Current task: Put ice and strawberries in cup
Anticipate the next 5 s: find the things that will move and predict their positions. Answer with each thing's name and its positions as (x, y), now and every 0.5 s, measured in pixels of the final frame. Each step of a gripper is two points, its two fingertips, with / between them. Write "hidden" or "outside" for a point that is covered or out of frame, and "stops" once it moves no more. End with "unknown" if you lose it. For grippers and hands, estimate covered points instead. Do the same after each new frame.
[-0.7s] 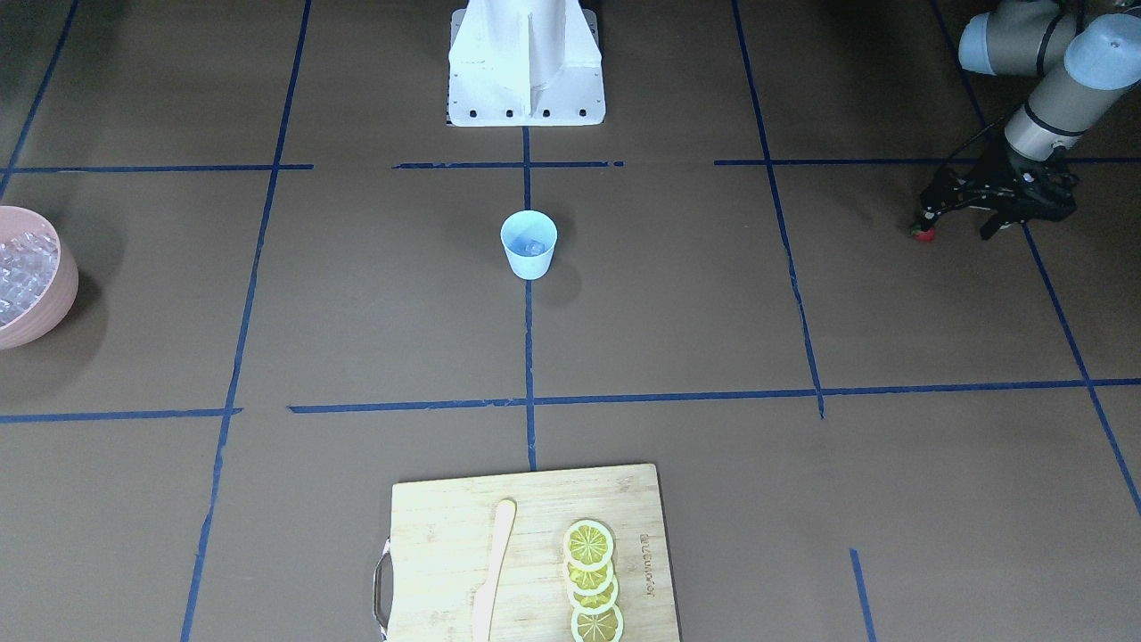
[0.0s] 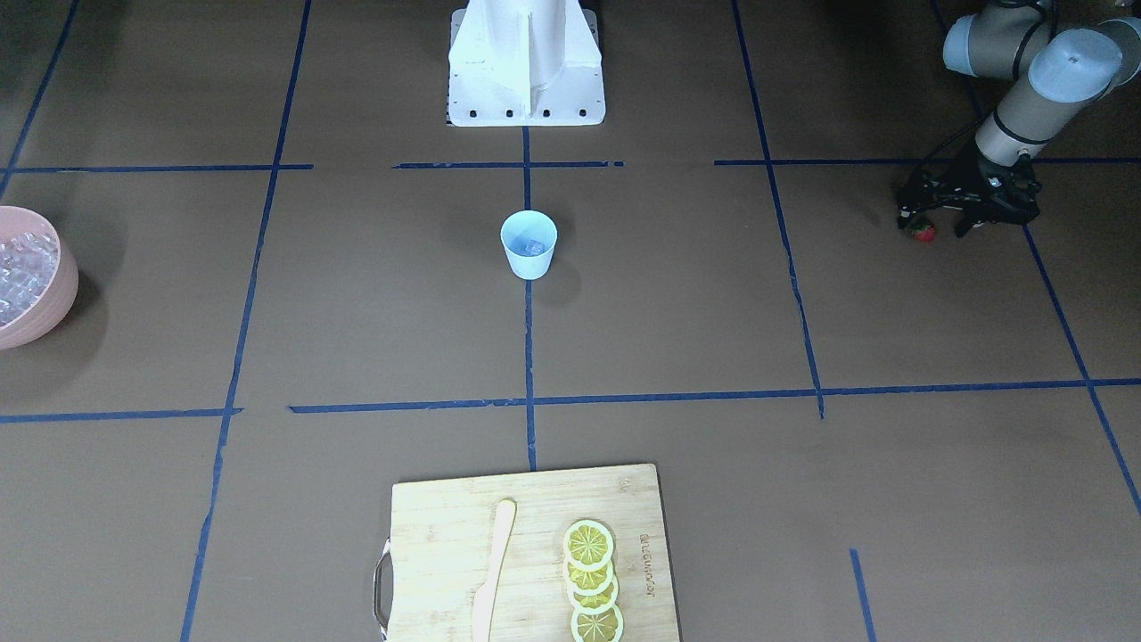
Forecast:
red strawberry: (924, 234) (924, 234) (924, 234) (921, 222) (875, 207) (806, 191) (715, 191) (622, 192) (530, 193) (523, 205) (523, 219)
robot's left gripper: (955, 235)/(902, 227) (940, 237)/(903, 231) (927, 235)/(907, 232) (926, 226)/(906, 222) (897, 199)/(874, 196) (817, 196)/(791, 194) (680, 193)/(653, 193) (570, 196)/(544, 198) (536, 195)/(511, 198) (534, 215)/(510, 218) (534, 218)/(508, 221)

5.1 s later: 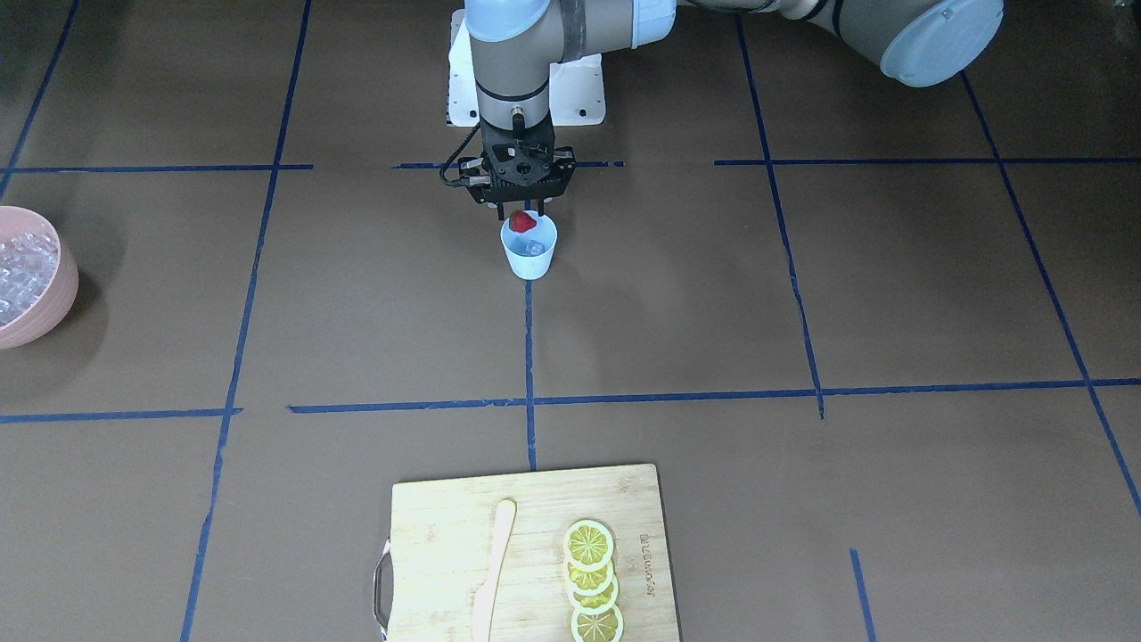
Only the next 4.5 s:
red strawberry: (522, 223) (527, 235) (532, 247) stops
robot's left gripper: (538, 217)/(502, 221) (558, 213)/(493, 219) (667, 235)/(601, 232) (884, 261)/(811, 246) (1107, 245)/(1029, 227) outside outside stops

